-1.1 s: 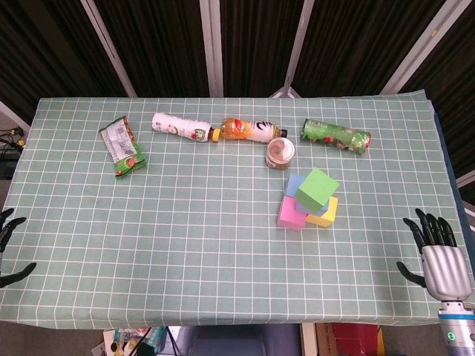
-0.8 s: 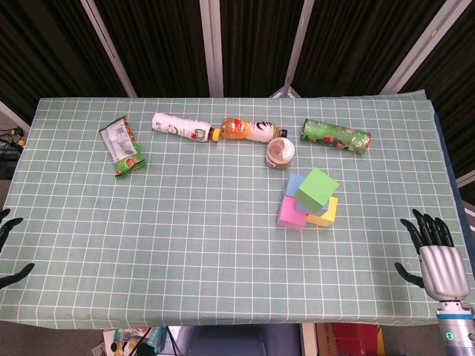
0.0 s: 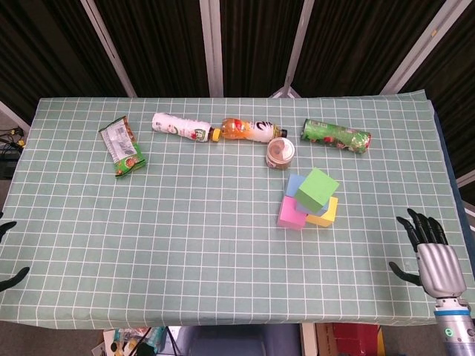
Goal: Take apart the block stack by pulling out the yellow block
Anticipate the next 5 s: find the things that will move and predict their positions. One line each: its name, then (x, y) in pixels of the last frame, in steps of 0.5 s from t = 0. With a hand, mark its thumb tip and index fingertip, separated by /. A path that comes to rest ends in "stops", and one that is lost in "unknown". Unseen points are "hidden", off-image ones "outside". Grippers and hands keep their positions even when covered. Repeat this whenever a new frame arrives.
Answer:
yellow block: (322, 211) (322, 211) (322, 211) (322, 211) (322, 211) (322, 210) (324, 207) (326, 201) (308, 191) (338, 186) (350, 196)
green block: (316, 190) (316, 190) (316, 190) (316, 190) (316, 190) (315, 190) (305, 188) (282, 188) (232, 189) (243, 194) (243, 194)
blue block: (312, 200) (312, 200) (312, 200) (312, 200) (312, 200) (312, 200) (310, 198) (304, 194) (258, 194) (248, 244) (248, 244)
blue block: (298, 189) (298, 189) (298, 189) (298, 189) (298, 189) (298, 189) (298, 189) (298, 189) (282, 185) (275, 185) (275, 185)
pink block: (292, 213) (292, 213) (292, 213) (292, 213) (292, 213) (292, 213) (292, 213) (292, 213) (281, 213) (289, 214) (289, 214)
right robot hand: (390, 263)/(397, 217) (371, 254)/(381, 203) (357, 240)/(368, 193) (337, 235)/(350, 192) (321, 226)/(338, 186) (313, 219)/(330, 190) (315, 217)/(327, 189) (315, 212)/(323, 184) (298, 205)/(304, 176) (327, 199)/(335, 171) (338, 206)/(347, 180)

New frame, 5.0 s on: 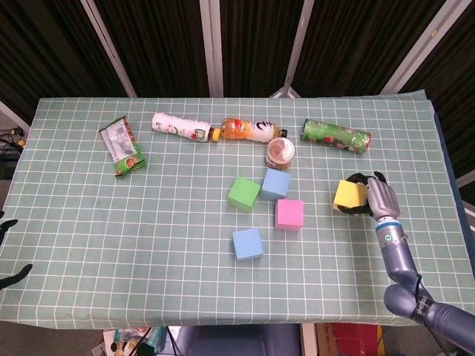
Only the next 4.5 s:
yellow block: (350, 196) (336, 187) (336, 188) (336, 188) (336, 188) (336, 188) (344, 187) (355, 189) (361, 191) (361, 191)
pink block: (289, 214) (289, 214) (289, 214) (289, 214) (289, 214) (290, 217) (311, 218) (330, 225) (327, 235) (328, 234)
right robot hand: (338, 206)/(347, 180) (328, 199)/(337, 162) (338, 217)/(347, 171) (317, 243)/(319, 200) (297, 234)/(299, 193) (287, 229)/(289, 198) (305, 229)/(309, 201) (326, 236)/(330, 204) (334, 246)/(336, 203) (345, 243)/(350, 192)

